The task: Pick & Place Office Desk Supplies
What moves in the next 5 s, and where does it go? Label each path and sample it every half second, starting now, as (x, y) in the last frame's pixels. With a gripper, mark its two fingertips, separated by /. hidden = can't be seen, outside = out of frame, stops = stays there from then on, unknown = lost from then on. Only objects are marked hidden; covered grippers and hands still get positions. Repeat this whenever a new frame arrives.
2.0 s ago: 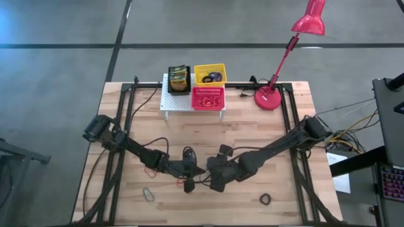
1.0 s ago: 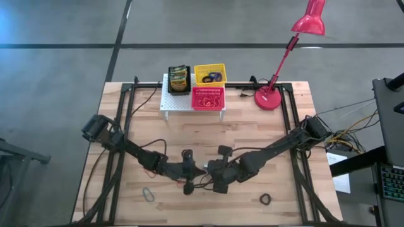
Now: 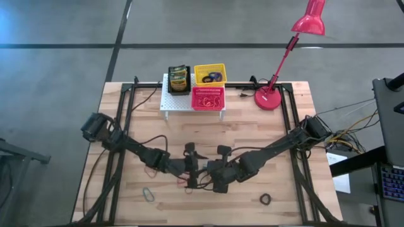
green and yellow tea packet: (206, 166) (204, 164) (203, 161) (193, 139) (185, 101) (181, 88) stops
robot's left gripper: (208, 158)/(209, 168) (208, 165)/(208, 166) (204, 160)/(204, 160) (191, 133)/(191, 133) (182, 92)/(182, 92) (177, 80)/(177, 80) (181, 79)/(181, 79) (181, 75)/(181, 75) (180, 76)/(180, 76) (178, 80)/(179, 81) (170, 69)/(175, 78)
robot's right gripper: (211, 167)/(211, 167) (211, 168)/(211, 168) (220, 166)/(220, 166) (225, 163)/(225, 163) stops

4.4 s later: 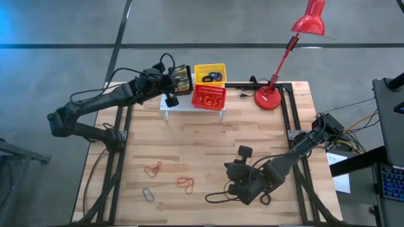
black hair tie: (265, 199) (265, 199) (265, 199) (265, 199) hidden hidden (218, 99) (210, 71) (207, 73) (203, 75) (203, 75)
robot's left gripper: (179, 80)/(179, 80) (171, 71)/(176, 79) (179, 102)/(181, 110) (185, 156)/(185, 162) (189, 164)/(190, 170) (190, 152)/(191, 158) (178, 115)/(181, 120) (173, 100)/(177, 104) (178, 117)/(180, 122) (183, 151)/(183, 157) (183, 175)/(182, 182)
robot's right gripper: (225, 164)/(225, 164) (225, 164)/(225, 164) (223, 164)/(223, 163) (252, 194)/(252, 187) (266, 199)/(265, 192) (241, 175)/(241, 175) (223, 91)/(223, 90) (213, 69)/(214, 68) (208, 70)/(211, 65) (211, 104)/(211, 96) (217, 141)/(217, 132)

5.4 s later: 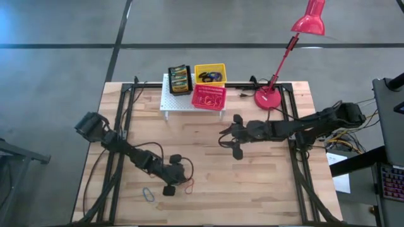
red rubber band: (184, 182) (184, 182) (184, 182) (185, 177) (195, 139) (203, 97) stops
robot's left gripper: (185, 179)/(184, 181) (187, 172)/(187, 172) (184, 173)/(183, 179) (187, 177)/(187, 177) (200, 138)/(200, 139) (202, 89)/(202, 89) (203, 87)/(205, 91) (200, 100)/(202, 108) (169, 136)/(170, 143) (156, 162)/(158, 169) (158, 169)/(158, 172)
robot's right gripper: (219, 142)/(219, 134) (217, 142)/(217, 134) (216, 143)/(217, 135) (216, 143)/(217, 135) (219, 136)/(221, 128) (225, 127)/(227, 119) stops

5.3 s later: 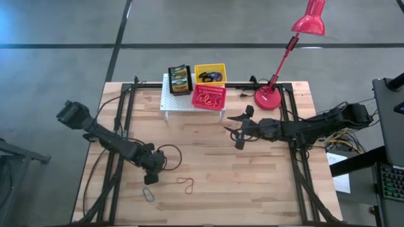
red rubber band: hidden hidden hidden (199, 117) (204, 105) (208, 97) stops
red rubber band: (186, 185) (186, 185) (186, 185) (186, 185) (186, 185) (186, 185) (186, 185) (186, 185) (186, 185) (188, 182) (194, 146)
robot's left gripper: (157, 167)/(157, 167) (159, 164)/(159, 164) (189, 141)/(189, 141) (205, 95)/(205, 95) (211, 85)/(211, 86) (205, 79)/(208, 87) (202, 115)/(202, 122) (179, 145)/(181, 150) (161, 163)/(163, 168) (160, 172)/(162, 177) (162, 172)/(164, 177)
robot's right gripper: (224, 127)/(227, 119) (224, 127)/(227, 119) (225, 129)/(227, 120) (225, 129)/(228, 121) (225, 129)/(228, 121) (225, 130)/(228, 121) (223, 144)/(223, 136) (202, 173)/(200, 165) (188, 183)/(186, 177) (191, 174)/(190, 174) (193, 140)/(193, 140)

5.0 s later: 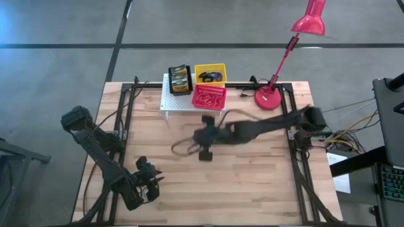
red rubber band: (194, 146) (205, 90) (209, 104) (209, 106) (209, 106) (209, 106) hidden hidden hidden hidden hidden
robot's right gripper: (193, 140)/(193, 140) (206, 85)/(206, 85) (209, 85)/(209, 85) (211, 115)/(211, 115) (213, 110)/(213, 110) (208, 108)/(208, 108) (205, 104)/(205, 104) (205, 115)/(206, 112) (207, 111)/(210, 106) (209, 107)/(209, 107) (207, 95)/(207, 95)

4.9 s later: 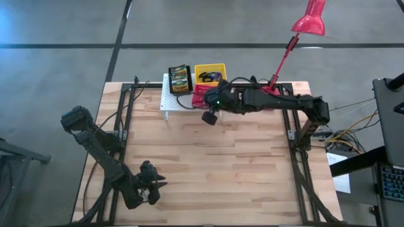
blue rubber band: (148, 194) (148, 194) hidden hidden hidden hidden hidden (214, 103) stops
robot's left gripper: (166, 179)/(167, 183) (165, 179)/(167, 184) (163, 189)/(164, 194) (147, 199)/(147, 205) (151, 200)/(151, 205) (157, 202)/(157, 202) (207, 153)/(207, 153) (212, 96)/(213, 97) (207, 97)/(208, 103) (195, 111)/(196, 116) (191, 126)/(192, 131)
robot's right gripper: (206, 101)/(206, 101) (211, 93)/(213, 91) (208, 127)/(210, 120) (212, 159)/(213, 153) (215, 158)/(216, 153) (220, 165)/(221, 160) (235, 168)/(236, 163) (234, 150)/(236, 146) (236, 145)/(238, 141) (239, 155)/(238, 153) (249, 143)/(249, 143)

